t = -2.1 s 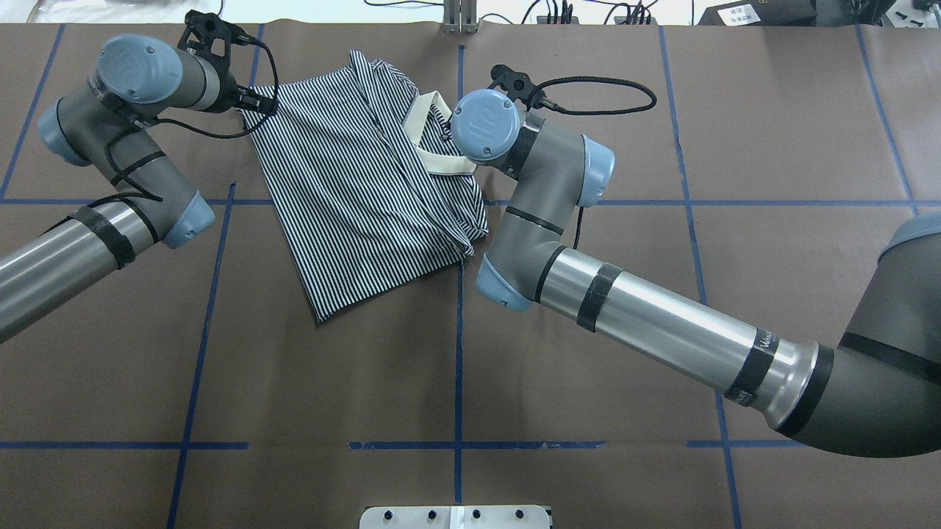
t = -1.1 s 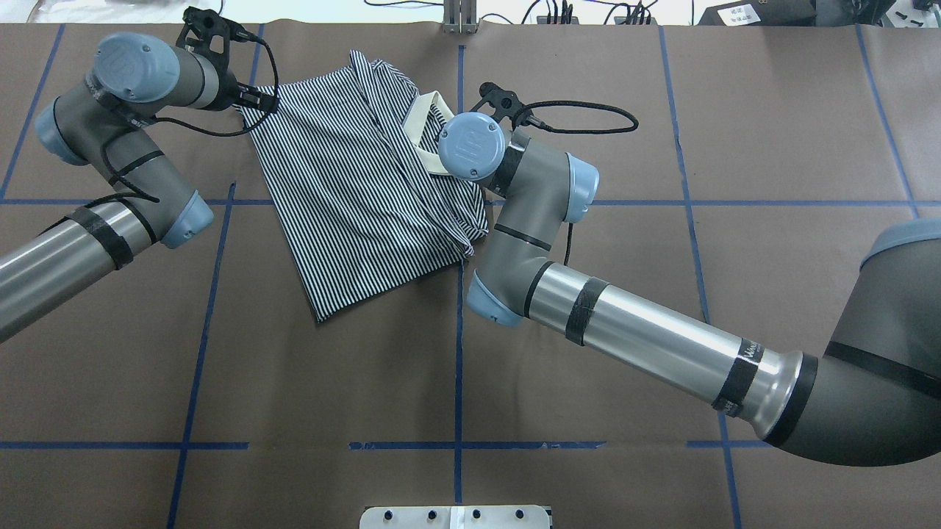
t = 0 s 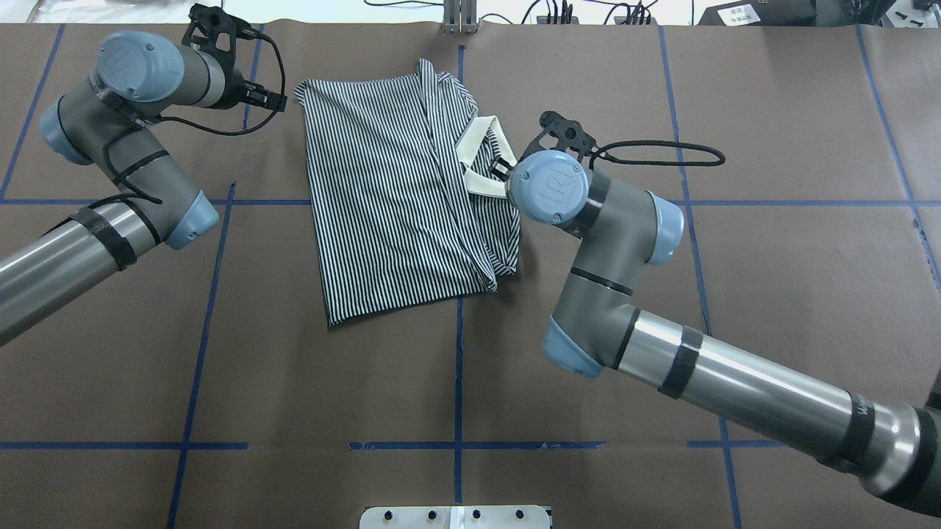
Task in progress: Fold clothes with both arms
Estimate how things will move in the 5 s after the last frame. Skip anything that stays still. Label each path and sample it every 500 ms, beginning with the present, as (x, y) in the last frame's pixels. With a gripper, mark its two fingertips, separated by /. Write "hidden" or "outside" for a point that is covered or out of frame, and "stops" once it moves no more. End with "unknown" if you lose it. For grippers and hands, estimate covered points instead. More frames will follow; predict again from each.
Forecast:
striped shirt with cream collar: (407, 195) (429, 204) (450, 212) (456, 215) (456, 215) (456, 215) (456, 215) (456, 215) (458, 217) stops
robot's left gripper: (233, 84)/(280, 102) (238, 85)/(285, 103) (246, 90)/(293, 107) (253, 95)/(299, 112) (255, 99)/(301, 116) stops
robot's right gripper: (520, 186)/(522, 188) (559, 226)/(561, 227) (569, 228)/(579, 233) (556, 237)/(603, 251) (514, 298)/(569, 297) (502, 338)/(550, 327) (518, 334)/(537, 327) (532, 314)/(533, 313) (551, 312)/(552, 312) (554, 344)/(557, 344) (529, 342)/(571, 338)

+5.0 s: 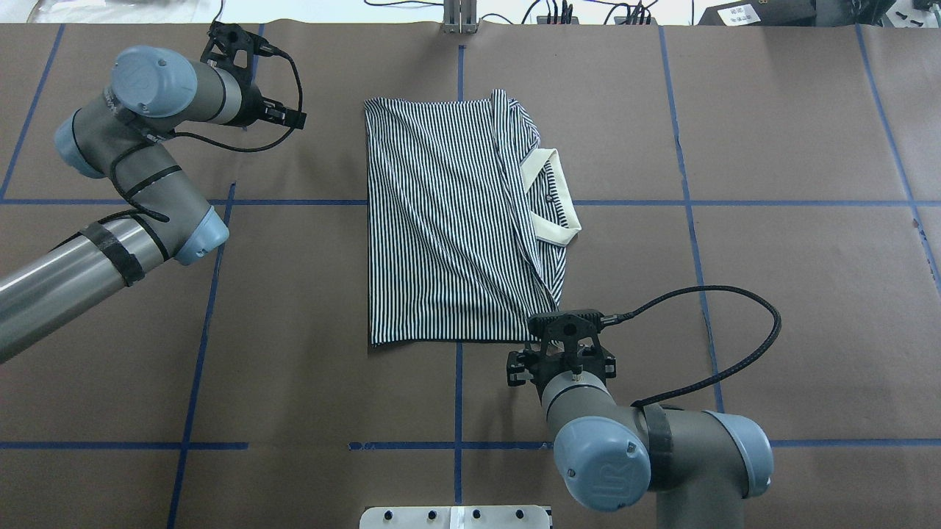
robot's right gripper: (531, 345)/(569, 341) (521, 287)/(577, 282) (512, 260)/(566, 255) (521, 264)/(572, 258) (551, 253)/(602, 242) (577, 239)/(629, 227) (538, 210)/(591, 202) (511, 199)/(562, 192) (510, 201)/(560, 194) (524, 196)/(574, 188) (575, 172)/(625, 160)

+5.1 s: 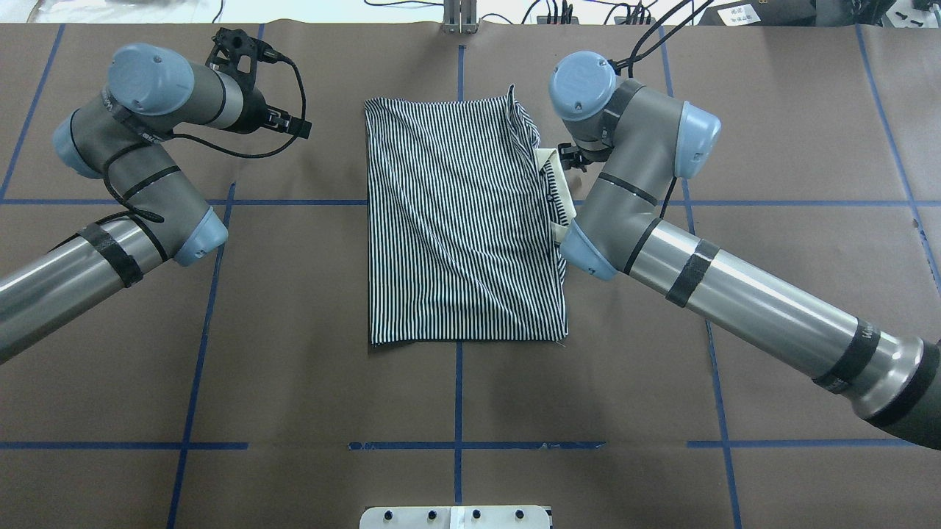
robot's left gripper: (263, 114)/(307, 130) (267, 110)/(312, 126) (277, 101)/(322, 117) (284, 97)/(329, 113) (284, 95)/(329, 112) (281, 98)/(326, 115) (291, 108)/(337, 123) (304, 169)/(350, 175) (317, 259)/(364, 257) (348, 312)/(380, 303) (373, 329)/(386, 323)
robot's right gripper: (584, 168)/(634, 156) (564, 153)/(615, 146) (526, 136)/(577, 139) (506, 134)/(556, 137) (505, 140)/(553, 142) (546, 127)/(594, 122) (578, 121)/(628, 116) (592, 153)/(644, 159) (582, 208)/(632, 228) (574, 219)/(621, 242) (575, 220)/(621, 243)

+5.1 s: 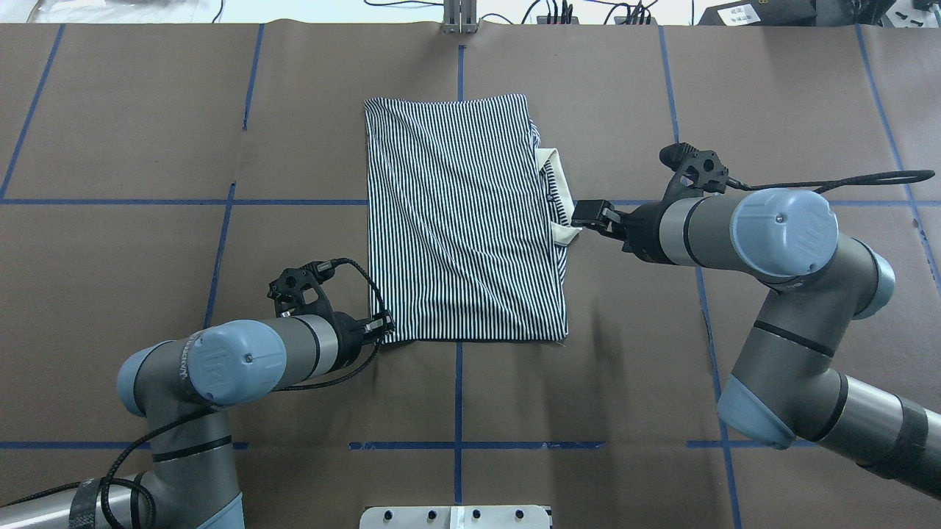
robot's left gripper: (375, 332)/(389, 326) (376, 340)/(394, 332) (374, 341)/(392, 333) (385, 338)/(386, 337) (388, 338)/(389, 338) (391, 337)/(392, 337) stops
robot's right gripper: (575, 220)/(622, 243) (578, 221)/(624, 244) (578, 221)/(624, 244) (577, 221)/(624, 244) (557, 236)/(601, 262) (525, 272)/(572, 298) (513, 294)/(556, 319) (509, 299)/(548, 323) (509, 299)/(545, 322) (510, 300)/(541, 320) (522, 307)/(526, 310)

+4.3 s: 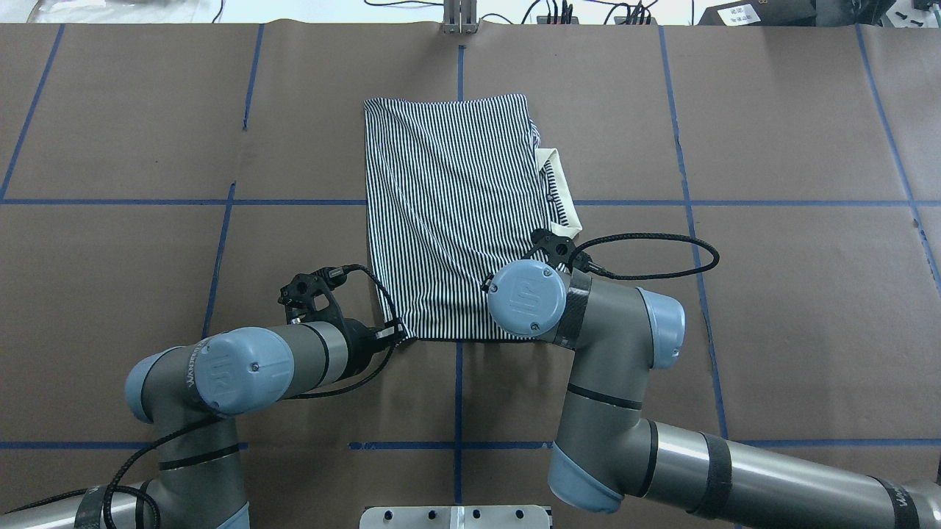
striped shirt with cream collar: (463, 222) (465, 223) (467, 225) (453, 246) (447, 298) (450, 285) (453, 273) stops
robot's left gripper: (395, 336)/(396, 336) (395, 336)/(396, 336) (396, 337)/(397, 336) (391, 349)/(392, 349) (361, 369)/(362, 369) (370, 310)/(371, 310) (370, 237)/(371, 236) (372, 213)/(373, 213) (369, 215)/(370, 215) (355, 204)/(371, 203) (299, 170)/(347, 175)
robot's right gripper: (509, 299)/(544, 321) (520, 306)/(530, 313) (518, 304)/(521, 306) (508, 302)/(511, 304) (511, 338)/(515, 341) (498, 294)/(502, 297) (487, 232)/(491, 234) (481, 216)/(484, 218) (488, 220)/(491, 222) (484, 214)/(495, 219) (444, 212)/(490, 229)

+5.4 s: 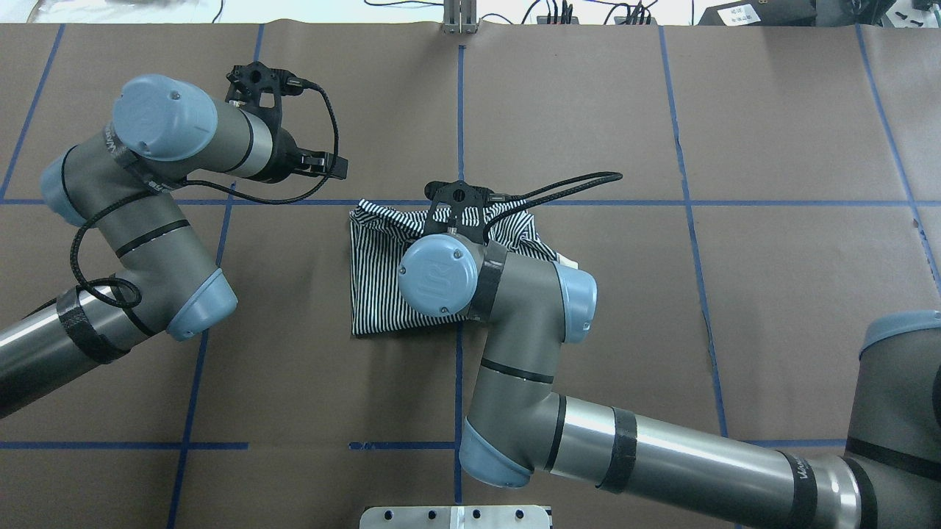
robot's left gripper: (289, 166)/(341, 173) (288, 166)/(340, 173) (288, 166)/(340, 173) (289, 166)/(340, 173) (305, 177)/(356, 181) (361, 211)/(412, 209) (359, 215)/(410, 214) (317, 188)/(367, 192) (258, 150)/(308, 160) (255, 139)/(303, 151) (254, 138)/(302, 150)
robot's right gripper: (433, 248)/(486, 255) (437, 259)/(490, 261) (455, 224)/(506, 227) (484, 157)/(533, 161) (496, 101)/(547, 108) (518, 106)/(570, 113) (521, 109)/(574, 116) (522, 110)/(574, 117) (514, 119)/(567, 126) (505, 187)/(563, 196) (504, 266)/(559, 273)

